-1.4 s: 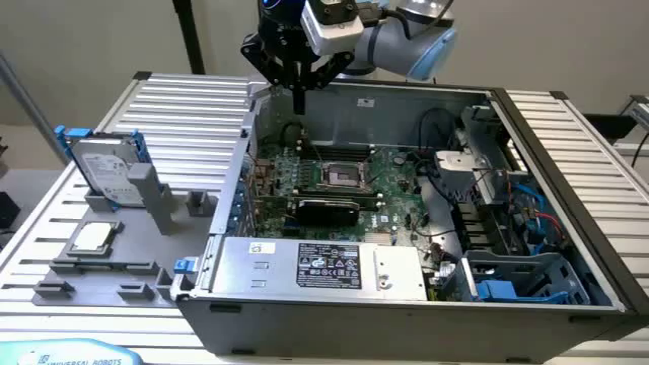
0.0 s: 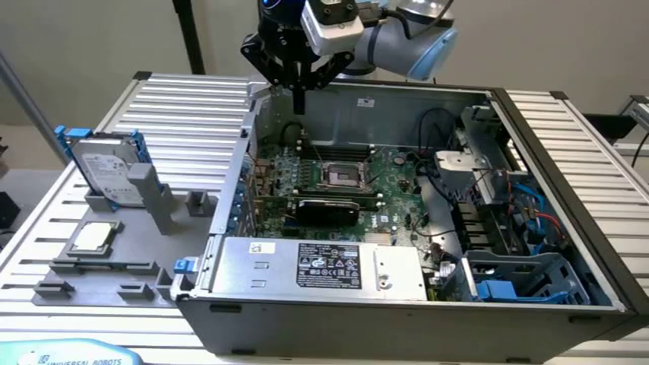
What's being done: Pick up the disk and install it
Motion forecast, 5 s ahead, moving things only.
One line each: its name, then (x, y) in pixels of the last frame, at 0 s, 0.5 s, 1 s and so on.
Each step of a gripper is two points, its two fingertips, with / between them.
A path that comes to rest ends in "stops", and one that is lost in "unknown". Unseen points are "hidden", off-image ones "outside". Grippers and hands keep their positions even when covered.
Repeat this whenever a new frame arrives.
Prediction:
gripper: (300, 113)/(299, 113) (287, 112)/(286, 112) (270, 111)/(269, 111) (252, 109)/(252, 109) (236, 106)/(235, 106) (219, 103)/(219, 103) (203, 101)/(202, 101) (186, 100)/(186, 100) (169, 100)/(169, 100) (153, 101)/(152, 101) (136, 101)/(135, 101)

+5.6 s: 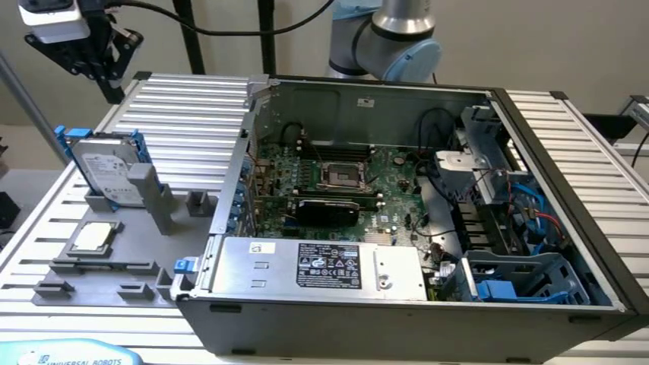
gripper: (116, 103)/(116, 103) (100, 104)/(99, 104) (84, 106)/(83, 106) (72, 107)/(72, 107) stops

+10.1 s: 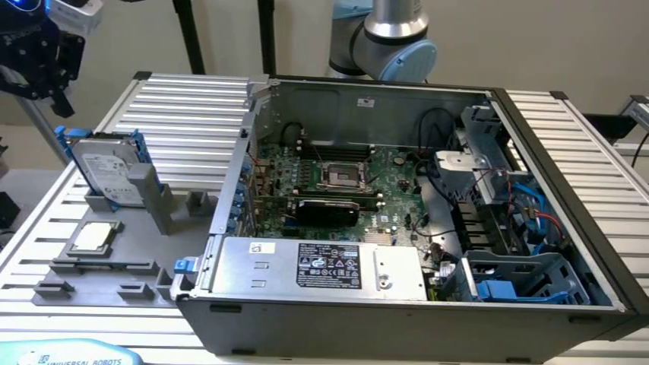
gripper: (66, 116)/(66, 116) (66, 117)/(65, 117) (66, 117)/(66, 117) (66, 117)/(66, 118) (67, 117)/(66, 118) (68, 118)/(68, 118) (71, 119)/(71, 119) (71, 121)/(71, 122) (76, 118)/(67, 128) (79, 115)/(65, 133) (82, 120)/(68, 137)

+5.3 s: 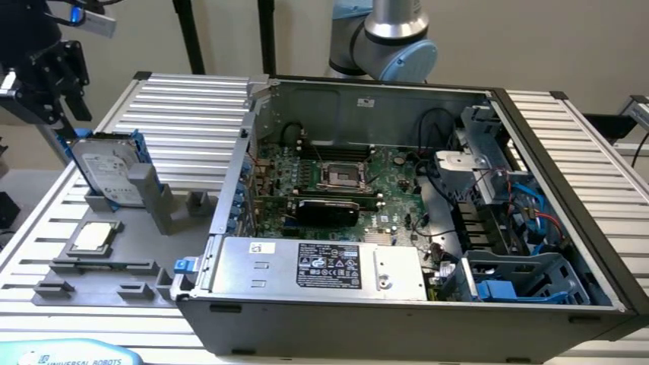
gripper: (84, 122)/(70, 139) (86, 125)/(73, 142) (86, 125)/(73, 142) (86, 124)/(73, 142) (88, 124)/(72, 145) (89, 127)/(74, 147) (91, 131)/(76, 152) (93, 136)/(78, 157) (94, 140)/(79, 161) stops

